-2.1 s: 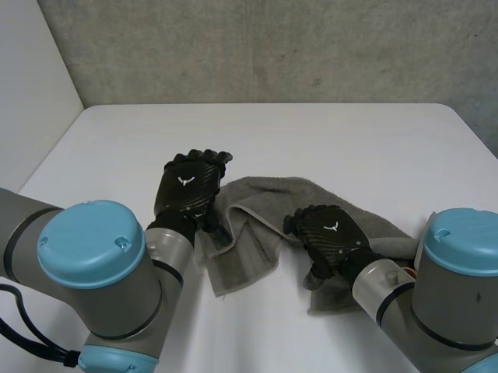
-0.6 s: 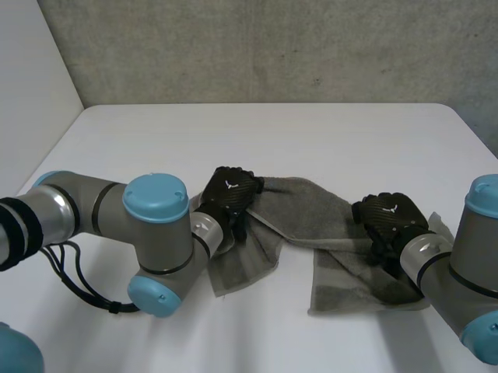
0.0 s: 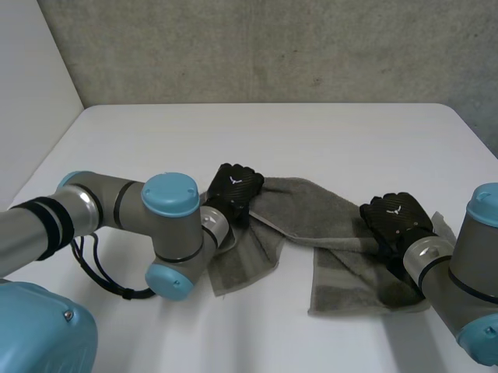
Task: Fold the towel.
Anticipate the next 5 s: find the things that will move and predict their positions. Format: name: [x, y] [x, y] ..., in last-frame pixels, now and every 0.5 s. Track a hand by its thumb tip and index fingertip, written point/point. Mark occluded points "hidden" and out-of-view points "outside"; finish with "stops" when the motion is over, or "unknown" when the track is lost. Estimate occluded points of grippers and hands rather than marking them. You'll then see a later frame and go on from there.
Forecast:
grey towel: [317, 242] [318, 240] [319, 237] [277, 150] [253, 166] [255, 215] [258, 215] [262, 214] [267, 214] [271, 212] [276, 208]
left robot hand: [246, 221]/[259, 190] [224, 207]/[241, 178] [203, 194]/[222, 166] [158, 85]/[176, 66] [139, 146]/[156, 122] [149, 244]/[166, 212] [151, 244]/[165, 214] [145, 231]/[156, 208] [139, 219]/[147, 202] [140, 202]/[147, 185] [144, 182]/[154, 162]
right robot hand: [387, 258]/[365, 218] [386, 228]/[366, 194] [385, 198]/[367, 171] [390, 108]/[375, 86] [355, 172]/[337, 151] [330, 248]/[314, 229] [345, 246]/[332, 229] [371, 245]/[359, 229] [397, 244]/[385, 229] [401, 217]/[388, 199] [391, 171]/[376, 150]

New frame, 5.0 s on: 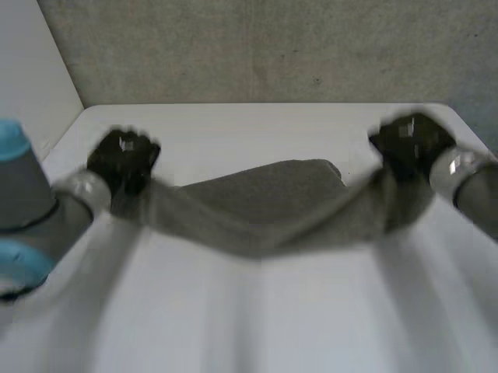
grey towel: [276, 208] [272, 189] [267, 171] [271, 195] [276, 152] [267, 40] [264, 120] [261, 200] [259, 219] [257, 224] [255, 226]
left robot hand: [144, 182]/[154, 162] [113, 148]/[121, 129] [82, 114]/[87, 97] [92, 138]/[97, 124] [135, 205]/[142, 194] outside outside [75, 153]/[78, 142] [89, 164]/[93, 135] [105, 179]/[112, 126] [115, 197]/[123, 127]
right robot hand: [391, 171]/[376, 150] [411, 146]/[395, 124] [430, 120]/[414, 97] [426, 147]/[409, 126] [402, 210]/[383, 192] outside outside [433, 190]/[408, 171] [421, 190]/[394, 160] [406, 189]/[376, 146] [400, 205]/[374, 162]

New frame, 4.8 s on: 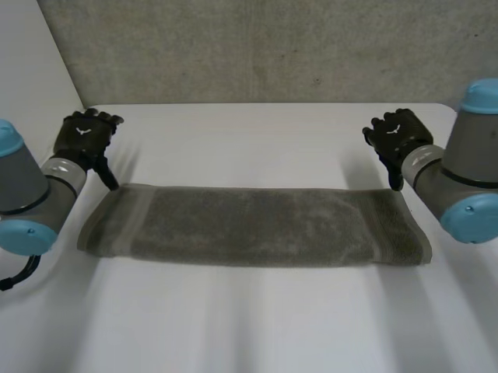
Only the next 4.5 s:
grey towel: [255, 226] [254, 226] [302, 231] [294, 236] [258, 239] [271, 242] [238, 242] [238, 249] stops
left robot hand: [115, 187]/[123, 120] [116, 212]/[122, 138] [117, 224]/[123, 146] [119, 227]/[125, 149] [122, 228]/[130, 150] [132, 235]/[142, 156] [123, 187]/[123, 100] [159, 200]/[160, 112] [195, 271]/[206, 196] [195, 257]/[205, 175]
right robot hand: [397, 188]/[366, 138] [405, 231]/[385, 198] outside [195, 255]/[184, 230] [265, 254]/[233, 207] [348, 268]/[331, 244] [198, 268]/[180, 246] [229, 269]/[203, 224] [299, 274]/[264, 210] [309, 250]/[275, 183]

